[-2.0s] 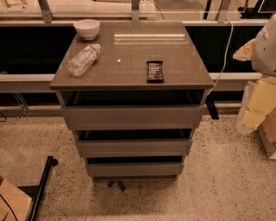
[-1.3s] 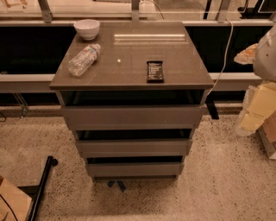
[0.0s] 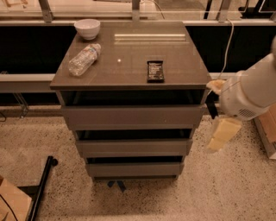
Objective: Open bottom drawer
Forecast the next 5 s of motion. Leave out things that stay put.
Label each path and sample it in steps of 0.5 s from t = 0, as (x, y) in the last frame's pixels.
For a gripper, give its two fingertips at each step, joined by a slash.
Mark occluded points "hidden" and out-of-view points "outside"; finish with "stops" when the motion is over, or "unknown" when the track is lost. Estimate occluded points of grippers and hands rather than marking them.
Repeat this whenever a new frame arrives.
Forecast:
robot gripper: (207, 85)/(210, 150) (203, 92)/(203, 151) (200, 100)/(200, 156) (201, 109)/(200, 163) (204, 120)/(201, 172) (201, 122)/(197, 173) (194, 129)/(190, 175) (191, 133)/(186, 176) (190, 134)/(185, 175) (189, 143)/(185, 183) (186, 148)/(183, 186)

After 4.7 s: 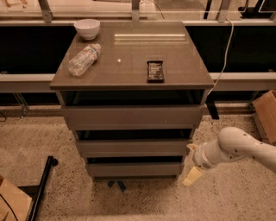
robot gripper: (187, 146)/(184, 185) (186, 150)/(182, 187) (183, 153)/(180, 190) (179, 155)/(176, 192) (173, 156)/(171, 193) (172, 157)/(169, 193) (171, 158)/(168, 192) (170, 159)/(168, 193) (168, 159)/(165, 192) (166, 158)/(162, 189) (166, 156)/(159, 184)

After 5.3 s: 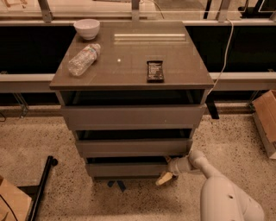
grey drawer: (135, 167) (134, 168) (134, 170) (134, 172) (134, 172) (134, 173) (135, 174) (135, 174) stops
robot gripper: (165, 156)/(157, 184) (163, 159)/(156, 180) (159, 164)/(157, 174) (158, 169)/(157, 178) (157, 169)/(156, 178) (160, 169)/(157, 186) (164, 168)/(158, 195) (163, 171)/(157, 191) (159, 179)/(157, 189) stops

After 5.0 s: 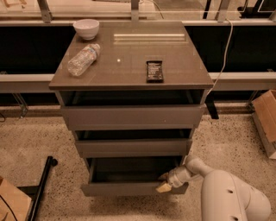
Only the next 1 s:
grey drawer: (135, 177) (135, 181) (135, 185)
robot gripper: (159, 179)/(157, 189) (165, 185)/(161, 208) (170, 191)/(167, 219)

